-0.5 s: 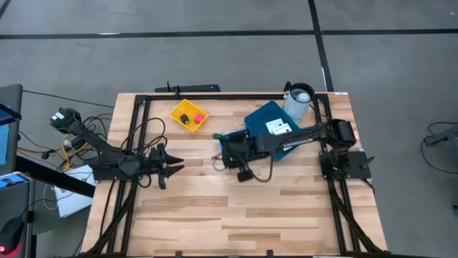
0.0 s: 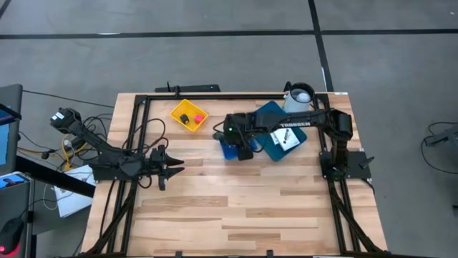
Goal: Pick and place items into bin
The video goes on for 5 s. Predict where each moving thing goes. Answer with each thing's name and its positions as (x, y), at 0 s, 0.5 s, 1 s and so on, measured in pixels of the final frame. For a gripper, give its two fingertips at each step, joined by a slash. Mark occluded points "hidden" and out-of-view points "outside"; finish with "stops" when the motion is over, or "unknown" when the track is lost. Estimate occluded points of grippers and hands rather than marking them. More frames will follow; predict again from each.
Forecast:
robot's left gripper: (185, 163)/(185, 168) (185, 163)/(185, 168) (185, 163)/(185, 169) (185, 164)/(185, 170) (182, 166)/(180, 172) (184, 159)/(182, 165) (184, 152)/(182, 158) (186, 150)/(185, 155) (188, 156)/(187, 161) (185, 159)/(185, 164) (180, 152)/(179, 157)
robot's right gripper: (234, 143)/(234, 141) (235, 147)/(234, 144) (243, 130)/(244, 126) (258, 175)/(257, 170) (288, 199)/(285, 195) (322, 182)/(319, 178) (306, 182)/(303, 179) (300, 186)/(297, 182) stops

